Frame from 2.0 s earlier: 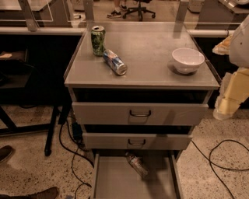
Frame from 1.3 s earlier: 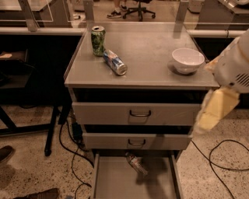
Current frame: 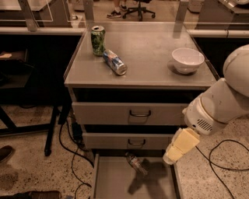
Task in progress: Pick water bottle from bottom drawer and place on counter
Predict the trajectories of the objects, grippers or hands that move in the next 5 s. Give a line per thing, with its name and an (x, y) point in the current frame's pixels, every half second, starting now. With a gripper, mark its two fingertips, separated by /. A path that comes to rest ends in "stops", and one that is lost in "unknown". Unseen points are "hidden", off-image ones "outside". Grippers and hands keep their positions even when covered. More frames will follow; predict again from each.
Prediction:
robot gripper: (167, 161)/(184, 112) (164, 174)/(182, 131) (162, 188)/(180, 151) (157, 197)/(177, 169) (150, 197)/(172, 176) (147, 197)/(169, 176) (144, 194)/(165, 174) (143, 189)/(163, 171) (141, 187)/(161, 171) (141, 184)/(159, 170) (141, 181)/(159, 170)

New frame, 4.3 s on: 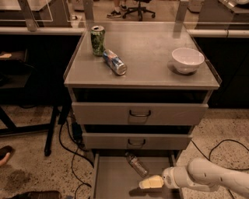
robot gripper: (140, 185)/(159, 171) (141, 182)/(159, 170) (141, 178)/(158, 170) (142, 175)/(158, 169) (142, 173)/(158, 167) (137, 172)/(152, 167) (132, 172)/(146, 167) (132, 172)/(146, 167) (130, 171)/(143, 165) (126, 170)/(139, 164) (124, 170)/(138, 163)

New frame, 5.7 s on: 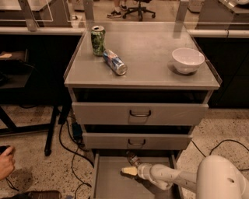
clear plastic water bottle: (137, 164) (135, 165) (133, 165) (132, 165) (131, 166) (131, 166) (132, 166) (136, 169) (139, 172) (145, 175) (151, 179)
robot gripper: (122, 170)/(137, 163) (122, 170)/(136, 164) (124, 169)/(136, 165) (127, 168)/(135, 165) (129, 168)/(136, 166) (129, 168)/(136, 166) (130, 168)/(137, 166) (133, 170)/(140, 168) (138, 173)/(145, 170) (144, 176)/(151, 174) (149, 180)/(158, 178)

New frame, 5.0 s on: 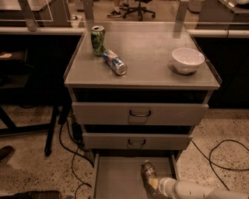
clear plastic water bottle: (151, 179) (153, 180) (160, 185) (167, 182) (168, 181) (168, 173) (170, 165) (171, 164) (175, 160) (181, 155) (187, 150)
robot gripper: (149, 180)/(158, 178) (151, 182)/(160, 180) (157, 186)/(166, 184) (163, 184)/(173, 183) (164, 183)/(174, 183) (164, 175)/(174, 174) (166, 168)/(177, 167) (167, 166)/(178, 165) (171, 162)/(182, 161) (176, 157)/(188, 156) (182, 152)/(194, 151)

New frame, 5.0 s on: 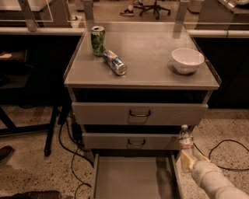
clear plastic water bottle: (187, 150) (187, 141) (189, 134) (193, 127) (202, 115) (197, 106) (195, 100) (187, 76) (184, 68) (184, 66) (175, 56)
robot gripper: (182, 152)/(194, 151) (182, 145)/(196, 144) (184, 138)/(199, 137) (188, 132)/(203, 130) (196, 120)/(212, 119) (190, 112)/(207, 110) (189, 105)/(206, 104) (181, 83)/(198, 81) (178, 75)/(195, 73) (177, 73)/(195, 71) (168, 63)/(184, 62)

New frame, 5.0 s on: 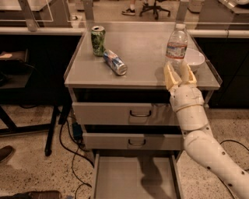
clear plastic water bottle: (175, 56) (173, 53) (170, 51) (164, 45) (161, 44) (160, 47) (160, 50) (160, 52) (161, 55) (162, 57) (163, 58)
robot gripper: (168, 63)/(184, 62) (165, 62)/(182, 61) (162, 60)/(180, 59) (156, 53)/(173, 52) (153, 53)/(171, 52) (152, 55)/(170, 55) (151, 57)/(169, 58) (151, 59)/(169, 60) (151, 61)/(170, 62) (152, 63)/(171, 64) (153, 63)/(171, 64)

